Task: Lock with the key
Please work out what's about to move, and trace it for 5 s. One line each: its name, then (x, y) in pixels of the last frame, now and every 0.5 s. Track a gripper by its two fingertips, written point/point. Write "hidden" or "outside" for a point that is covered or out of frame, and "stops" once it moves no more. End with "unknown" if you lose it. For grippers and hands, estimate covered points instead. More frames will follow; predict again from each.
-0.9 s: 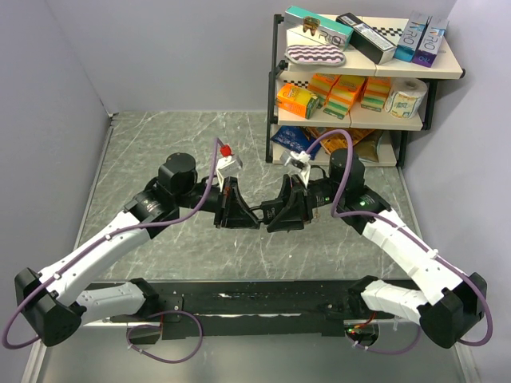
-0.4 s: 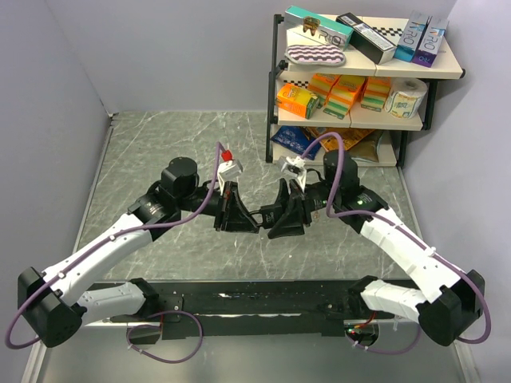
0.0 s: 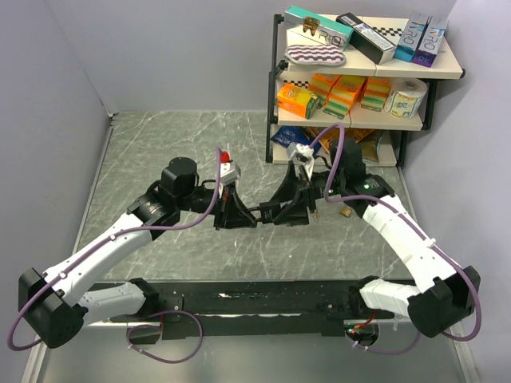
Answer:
black padlock: (263, 213) (261, 214) (257, 215) (253, 212) (240, 207) (233, 203) (229, 197) (222, 199) (220, 211) (221, 221) (223, 222)
bunch of black-headed keys: hidden (283, 218) (283, 216) (285, 213) (291, 204) (277, 210) (260, 214) (254, 219) stops
robot's left gripper: (257, 222)/(257, 223) (252, 223)/(253, 224) (249, 224)/(249, 225) (246, 220)/(246, 221) (230, 215)/(230, 216) (227, 214)/(227, 214) (223, 207)/(223, 208) (215, 207)/(216, 208) (211, 221)/(211, 222) (212, 228)/(213, 229) (215, 230)/(215, 231)
robot's right gripper: (273, 222)/(268, 203) (277, 218)/(275, 210) (282, 216)/(281, 210) (287, 209)/(287, 209) (298, 199)/(298, 199) (276, 210)/(276, 210) (262, 212)/(262, 212) (250, 214)/(252, 213) (242, 215)/(250, 206) (237, 223)/(236, 209) (231, 223)/(230, 218)

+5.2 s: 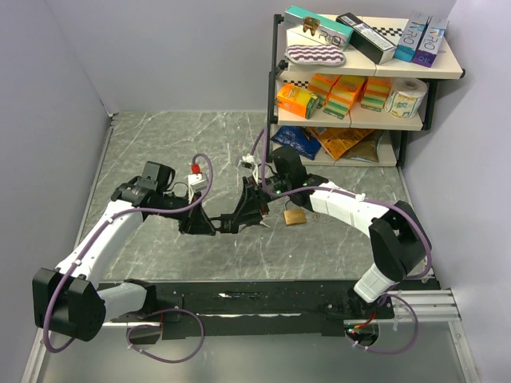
black padlock: (224, 223) (232, 200) (227, 190) (221, 195) (219, 191) (215, 194) (209, 203) (223, 213) (225, 217) stops
robot's left gripper: (215, 231)/(215, 231) (208, 205)/(221, 208) (211, 206)/(222, 186) (214, 199)/(222, 177) (215, 201)/(222, 181) (216, 196)/(220, 186) (208, 204)/(216, 193) (217, 214)/(230, 210) (219, 221)/(232, 219) (217, 219)/(237, 217) (210, 198)/(235, 194)
robot's right gripper: (232, 224)/(231, 219) (241, 196)/(243, 194) (231, 189)/(236, 188) (224, 196)/(230, 194) (220, 191)/(227, 189) (217, 194)/(224, 192) (215, 200)/(234, 194) (250, 205)/(268, 193) (263, 202)/(281, 194) (264, 203)/(283, 195) (278, 195)/(295, 184)

